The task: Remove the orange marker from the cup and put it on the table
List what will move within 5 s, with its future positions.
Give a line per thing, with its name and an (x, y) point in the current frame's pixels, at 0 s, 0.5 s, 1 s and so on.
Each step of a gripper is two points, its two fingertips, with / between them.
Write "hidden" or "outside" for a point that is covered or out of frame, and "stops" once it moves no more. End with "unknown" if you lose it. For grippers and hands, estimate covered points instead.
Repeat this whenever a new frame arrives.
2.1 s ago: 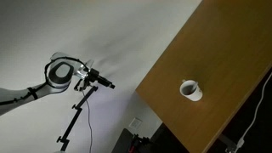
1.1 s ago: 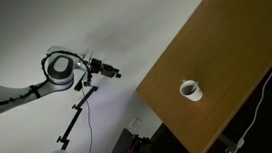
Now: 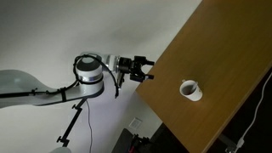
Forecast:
gripper: (153, 76)/(153, 64) (159, 80)/(159, 67) (161, 82)/(161, 69) (166, 88)/(169, 74) (175, 92)/(179, 77) (181, 94)/(185, 80) (186, 91)/(188, 81) (187, 91)/(188, 81) (187, 91)/(188, 83) (188, 90)/(188, 82) (190, 91)/(191, 82)

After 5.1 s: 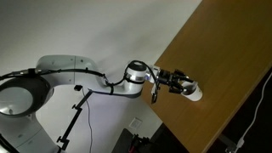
marker with orange cap: (193, 89) (193, 89) (193, 90) (194, 91) (194, 91) (194, 91) (194, 91) (191, 89) (188, 86) (184, 83) (174, 77)
gripper: (191, 91)/(192, 82) (192, 91)/(194, 81) (194, 88)/(195, 84) (194, 86)/(194, 85) (193, 90)/(195, 81) (193, 92)/(195, 81) (196, 93)/(198, 86) (197, 90)/(198, 87) (195, 88)/(196, 84) (188, 81)/(189, 78) (176, 75)/(177, 72)

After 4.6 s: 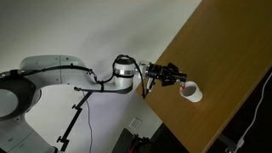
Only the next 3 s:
marker with orange cap: (182, 82) (172, 76) (163, 71) (159, 79) (156, 86) (158, 88) (159, 89)
gripper: (186, 80)/(187, 77) (175, 74)/(175, 70) (166, 69)/(166, 66) (160, 72)/(160, 70) (161, 81)/(160, 80) (162, 84)/(161, 81) (162, 83)/(159, 77)

